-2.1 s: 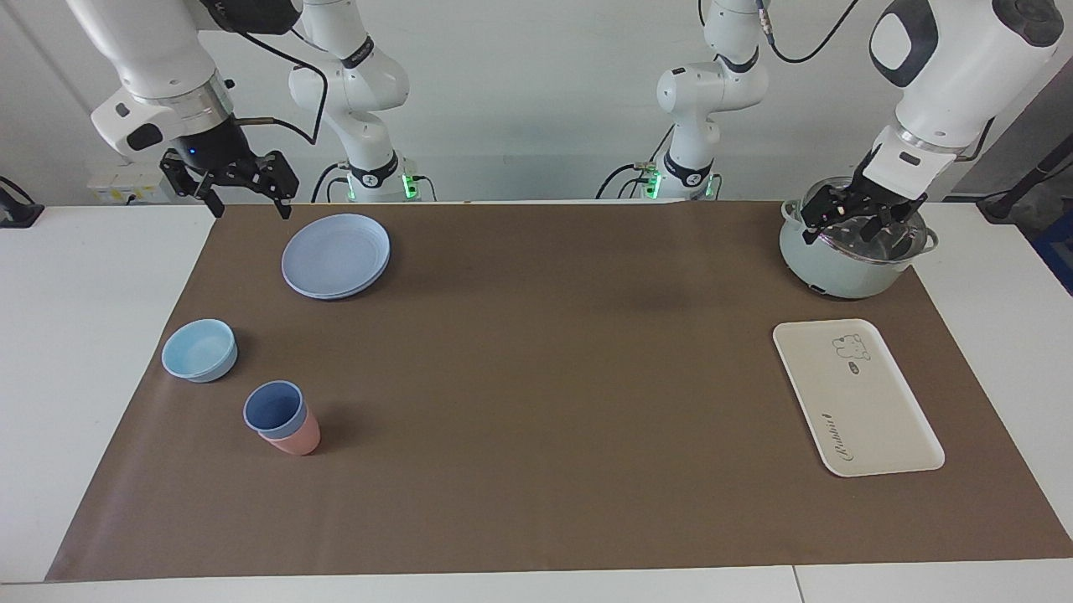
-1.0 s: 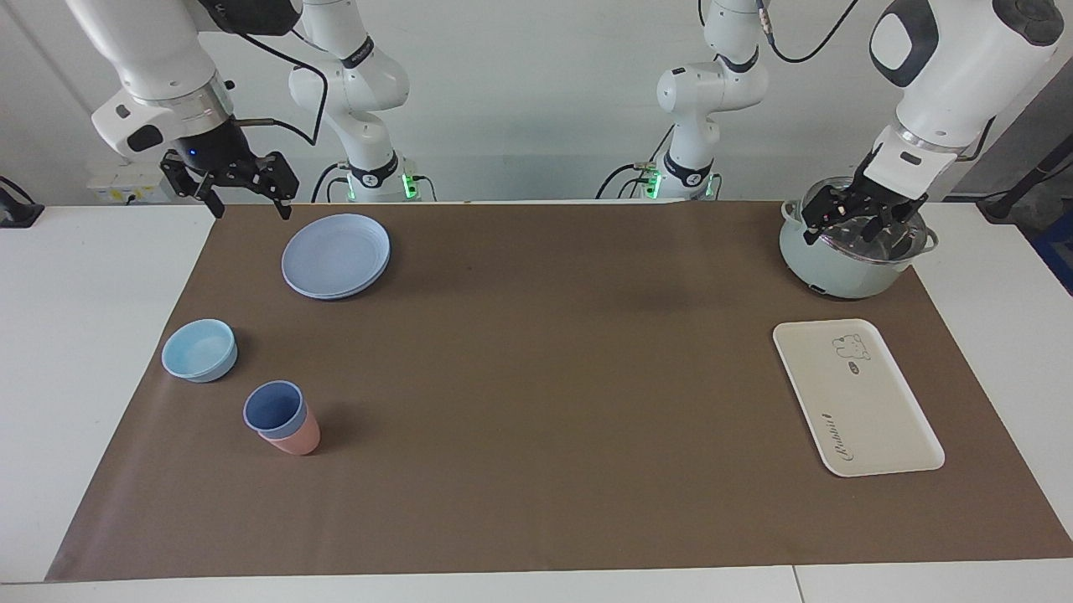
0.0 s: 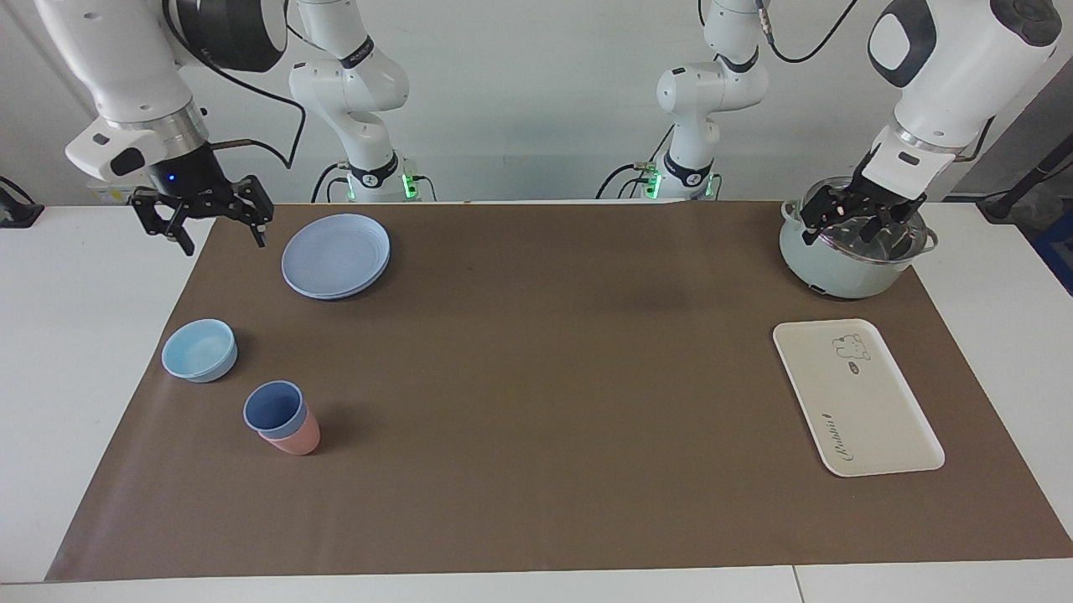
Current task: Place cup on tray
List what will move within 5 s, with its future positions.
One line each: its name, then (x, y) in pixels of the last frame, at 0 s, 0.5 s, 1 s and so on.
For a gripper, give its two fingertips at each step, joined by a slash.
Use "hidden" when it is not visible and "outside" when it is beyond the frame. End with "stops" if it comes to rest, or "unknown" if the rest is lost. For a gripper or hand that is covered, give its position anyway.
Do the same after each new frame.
blue cup: (282, 415) (282, 415) (282, 415) (282, 415) (282, 415) (282, 415) (283, 416) (280, 419) (279, 392) (340, 340) (426, 303)
pink cup: (288, 424) (288, 424) (288, 424) (288, 424) (288, 424) (289, 424) (290, 424) (290, 425) (286, 399) (339, 346) (415, 310)
robot's left gripper: (810, 240)/(863, 237) (812, 242)/(866, 239) (799, 242)/(853, 241) (787, 241)/(843, 241) (787, 241)/(843, 241) (788, 241)/(844, 241) (788, 242)/(844, 243) (785, 250)/(841, 251) (766, 250)/(823, 253) (700, 259)/(750, 264) (599, 293)/(631, 299)
robot's right gripper: (193, 252)/(260, 244) (173, 329)/(232, 298) (206, 394)/(251, 354) (237, 421)/(276, 378) (249, 437)/(289, 394) (266, 444)/(305, 400) (272, 448)/(312, 405) (276, 448)/(310, 411) (273, 436)/(308, 397) (309, 366)/(349, 325) (424, 330)/(453, 292)

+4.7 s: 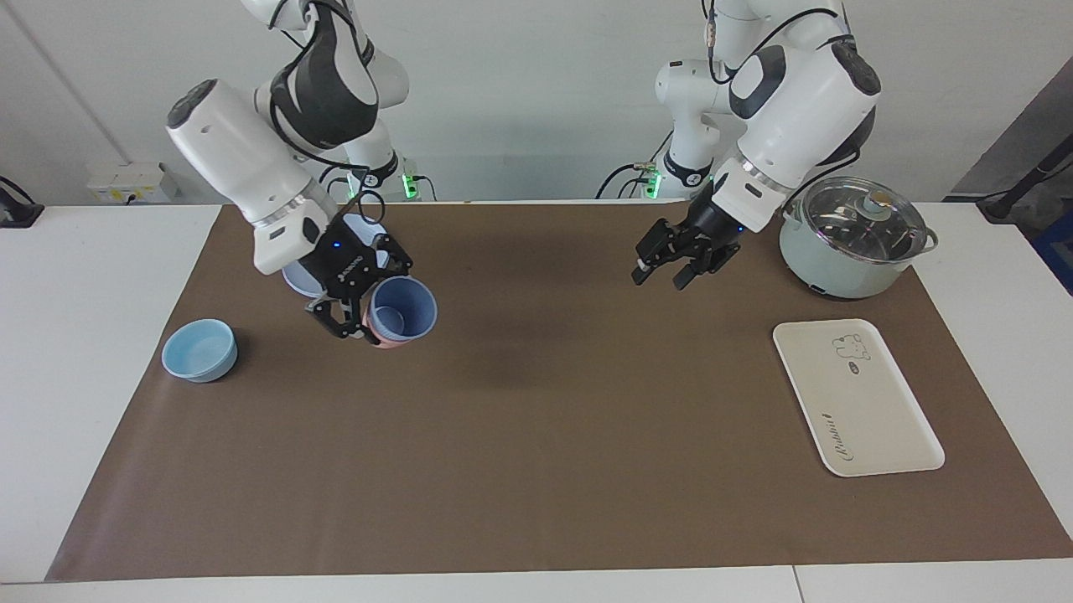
blue cup: (401, 312) (449, 296) (487, 283) (489, 283) (495, 283) (549, 290) (717, 337) (838, 365) (877, 372) stops
pink cup: (394, 317) (433, 304) (464, 295) (464, 294) (463, 293) (448, 295) (378, 306) (320, 346) (292, 390) (296, 404) (298, 407)
robot's left gripper: (640, 278)/(679, 283) (555, 306)/(581, 310) (511, 296)/(536, 300) (511, 292)/(525, 294) (517, 289)/(521, 290) (575, 292)/(577, 292) (736, 348)/(739, 348) (905, 362)/(909, 363) (906, 368)/(909, 368) (912, 367)/(915, 367) (915, 369)/(918, 369)
robot's right gripper: (377, 343)/(412, 304) (451, 321)/(474, 284) (468, 314)/(487, 279) (468, 314)/(487, 279) (467, 314)/(486, 279) (466, 315)/(486, 280) (386, 322)/(420, 285) (285, 370)/(327, 330) (277, 413)/(315, 375) (285, 427)/(318, 390) (287, 426)/(320, 390)

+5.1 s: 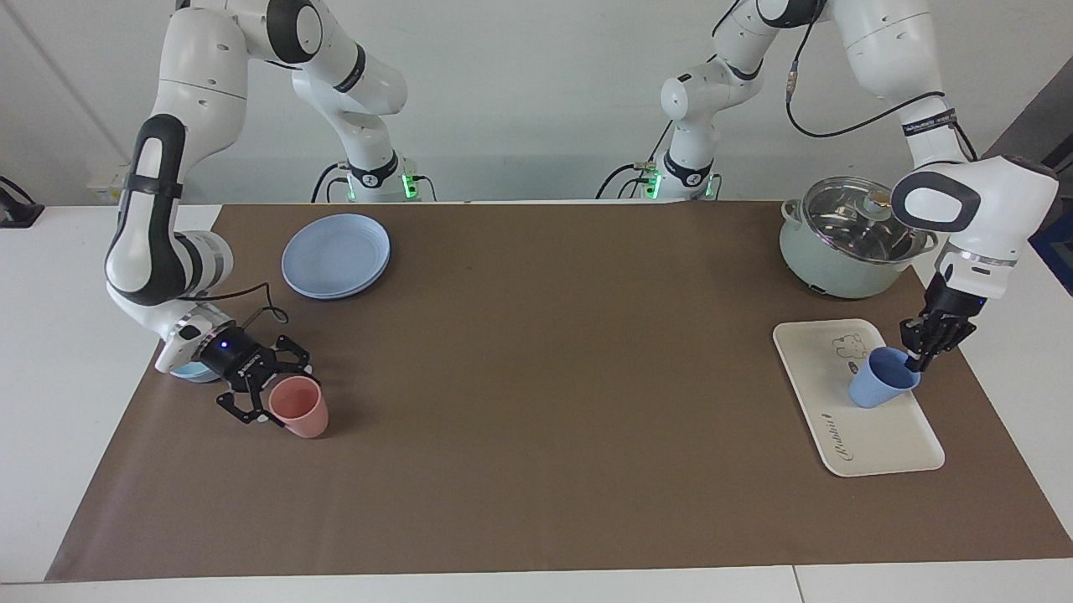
robot's left gripper: (915, 369)/(920, 369) (911, 360)/(939, 359) (922, 301)/(955, 303) (841, 274)/(883, 275) (829, 230)/(875, 231) (820, 226)/(882, 226) (805, 232)/(864, 232) (803, 234)/(861, 235) (805, 229)/(864, 229) stops
robot's right gripper: (287, 426)/(320, 390) (282, 427)/(320, 385) (275, 417)/(313, 373) (241, 372)/(285, 324) (225, 331)/(281, 294) (244, 277)/(308, 272) (223, 187)/(285, 192) (221, 188)/(282, 193) (201, 182)/(262, 186) (188, 170)/(249, 176) (205, 178)/(262, 185)

